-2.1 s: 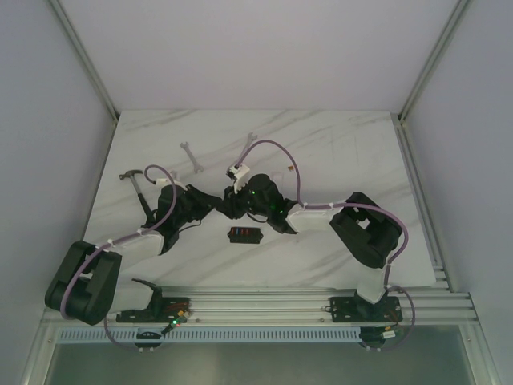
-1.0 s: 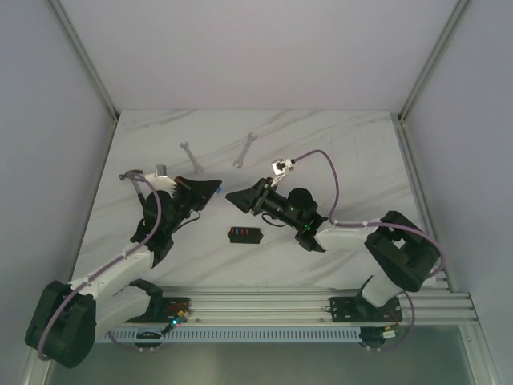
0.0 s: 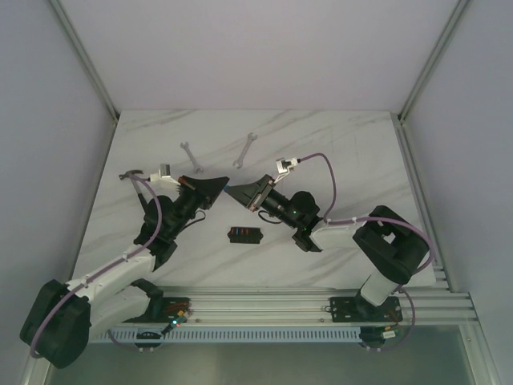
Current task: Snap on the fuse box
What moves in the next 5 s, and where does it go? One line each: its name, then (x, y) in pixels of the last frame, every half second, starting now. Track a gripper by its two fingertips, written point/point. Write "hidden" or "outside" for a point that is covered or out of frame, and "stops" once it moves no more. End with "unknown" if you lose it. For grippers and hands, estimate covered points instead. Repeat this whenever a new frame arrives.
small blue fuse: (225, 188) (233, 189) (243, 192) hidden hidden hidden hidden hidden hidden hidden hidden
robot's left gripper: (227, 177)/(227, 177) (224, 181)/(225, 179) (215, 210)/(225, 205) (224, 225)/(234, 221) (235, 235)/(245, 230) (234, 237)/(244, 233) (229, 237)/(241, 233) (229, 239)/(243, 234) stops
robot's right gripper: (225, 188)/(226, 188) (228, 190)/(229, 190) (246, 193)/(247, 193) (265, 218)/(267, 217) (264, 223)/(265, 223) (263, 231)/(264, 230) (262, 232)/(263, 232) stops

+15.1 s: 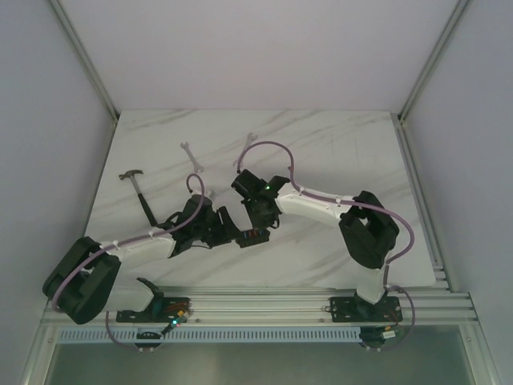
robot's left gripper: (231, 240)/(243, 235) (226, 238)/(240, 233) (228, 238)/(241, 234) (229, 240)/(242, 235) (229, 239)/(242, 235) (222, 231)/(239, 225) (208, 221)/(228, 213) stops
robot's right gripper: (258, 229)/(261, 229) (256, 223)/(260, 222) (258, 228)/(259, 227) (259, 229)/(260, 229) (259, 229)/(259, 229) (264, 199)/(274, 196) (291, 175)/(302, 174) (287, 166)/(296, 165) (288, 166)/(295, 165) stops

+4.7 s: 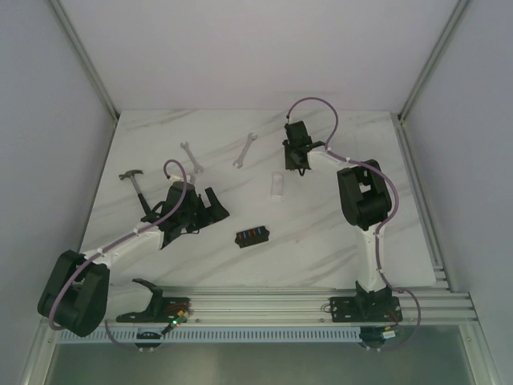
robot's left gripper: (207, 222)/(227, 213) (209, 218)/(229, 211) (214, 215)/(234, 209) (214, 215)/(234, 208) (215, 216)/(235, 210) (216, 217)/(236, 211) (228, 209)/(247, 206) (245, 202)/(257, 203) (256, 204)/(262, 205) (260, 200)/(263, 201) (261, 201)/(261, 201)
robot's right gripper: (290, 166)/(295, 166) (292, 177)/(297, 177) (292, 204)/(297, 203) (289, 207)/(298, 206) (290, 208)/(297, 207) (291, 208)/(296, 207) (286, 211)/(291, 210) (269, 201)/(274, 201) (263, 195)/(268, 196) (261, 196)/(266, 197) (260, 197)/(264, 198)

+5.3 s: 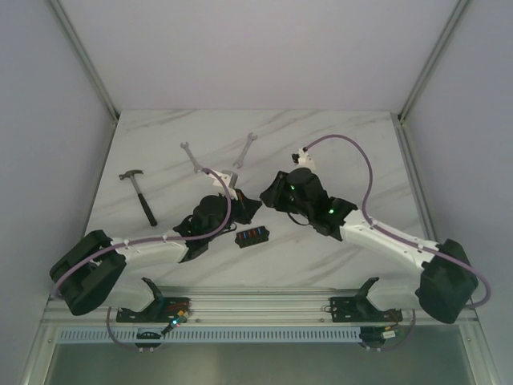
small orange fuse: (261, 201) (259, 199) (268, 207) (270, 216) (270, 218) (270, 220) (269, 217) (269, 213) hidden hidden hidden
robot's left gripper: (260, 202)/(260, 202) (257, 200)/(257, 200) (265, 208)/(265, 208) (266, 217)/(266, 217) (267, 219)/(267, 219) (268, 221)/(268, 221) (268, 219)/(268, 219) (245, 204)/(255, 210) (225, 220)/(240, 220) (228, 233)/(240, 230) (232, 238)/(241, 236)
robot's right gripper: (261, 195)/(269, 197) (272, 199)/(286, 190) (272, 217)/(278, 203) (271, 224)/(273, 211) (270, 224)/(271, 217) (269, 222)/(269, 218) (269, 220)/(269, 219) (267, 213)/(268, 212) (266, 215)/(268, 214) (261, 228)/(263, 228) (264, 229)/(265, 228)

